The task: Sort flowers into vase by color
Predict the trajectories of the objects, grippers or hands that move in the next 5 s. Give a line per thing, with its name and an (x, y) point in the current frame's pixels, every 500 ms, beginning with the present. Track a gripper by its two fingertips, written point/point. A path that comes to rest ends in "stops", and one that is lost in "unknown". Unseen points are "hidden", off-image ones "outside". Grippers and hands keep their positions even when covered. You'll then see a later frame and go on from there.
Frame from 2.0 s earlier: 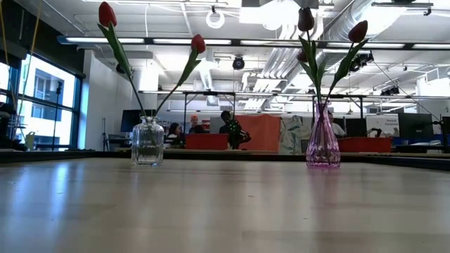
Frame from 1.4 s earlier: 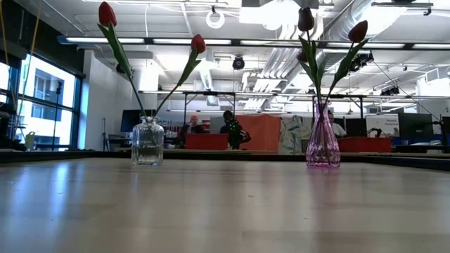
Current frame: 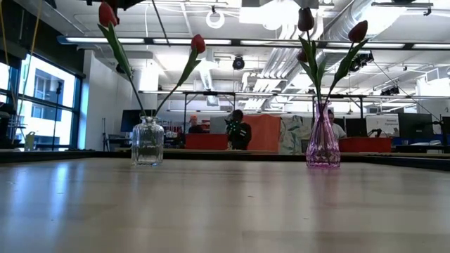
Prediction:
red tulip: (156, 8) hidden hidden (154, 37) (161, 37) (155, 48) (156, 58) (157, 59) (157, 61) (160, 64) (172, 67)
robot's left gripper: outside outside outside (153, 11)/(153, 11) (165, 38)/(165, 38) (159, 42)/(159, 42) (159, 49)/(159, 49) (161, 52)/(161, 52) (161, 53)/(161, 53) (161, 56)/(162, 56) (160, 56)/(167, 55)
robot's right gripper: outside outside outside outside outside outside outside/(248, 1) outside/(249, 5) outside/(249, 9) stops

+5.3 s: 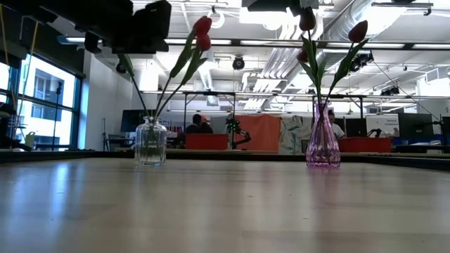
robot's left gripper: (157, 50)/(168, 48) (152, 5)/outside outside outside outside (117, 9)/(117, 9) (121, 28)/(121, 28) (121, 36)/(121, 36) stops
robot's right gripper: outside/(249, 9) outside/(251, 5) outside outside outside outside (386, 24)/(386, 24) (372, 7)/(372, 7) (363, 1)/(363, 1) (362, 32)/(362, 32) (351, 54)/(351, 54)

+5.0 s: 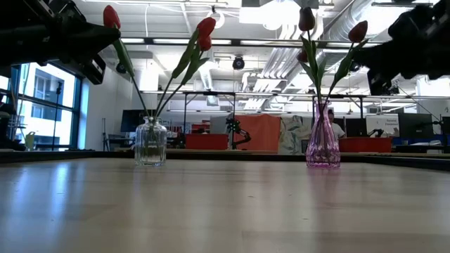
robot's left gripper: (121, 35)/(121, 35) (117, 28)/(117, 28) (107, 52)/(107, 52) (109, 54)/(109, 54) stops
robot's right gripper: (351, 54)/(351, 54) (359, 85)/(359, 85) (358, 85)/(358, 85) (361, 59)/(361, 59) stops

